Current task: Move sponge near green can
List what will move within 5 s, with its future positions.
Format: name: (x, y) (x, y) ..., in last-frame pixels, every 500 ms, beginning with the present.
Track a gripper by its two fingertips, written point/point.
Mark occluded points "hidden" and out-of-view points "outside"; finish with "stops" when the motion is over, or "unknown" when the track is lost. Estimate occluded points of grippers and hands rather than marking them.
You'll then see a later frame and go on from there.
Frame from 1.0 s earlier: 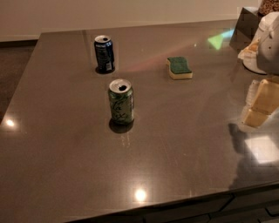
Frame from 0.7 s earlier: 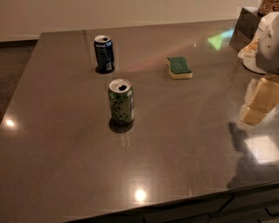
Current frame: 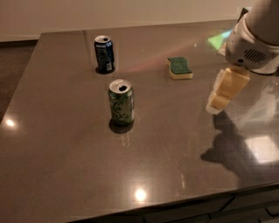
green and yellow sponge: (179, 68) (179, 68) (179, 68) (179, 68) (179, 68) (179, 68) (174, 71) (168, 73) (163, 74) (157, 84) (154, 91)
robot gripper: (212, 111)/(220, 52) (190, 101)/(206, 52) (173, 92)/(191, 52) (167, 87)/(185, 53) (164, 84)/(182, 54) (166, 83)/(181, 58) (167, 81)/(176, 65) (166, 81)/(171, 70) (164, 80)/(168, 72) (160, 91)/(163, 82) (157, 99)/(161, 89)

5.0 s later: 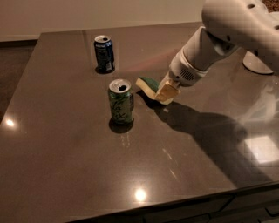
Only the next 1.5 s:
green and yellow sponge: (154, 91) (150, 98) (147, 104) (148, 104)
robot gripper: (157, 99)/(161, 89) (154, 107)/(157, 96) (151, 114)/(154, 101) (151, 127)/(156, 95)

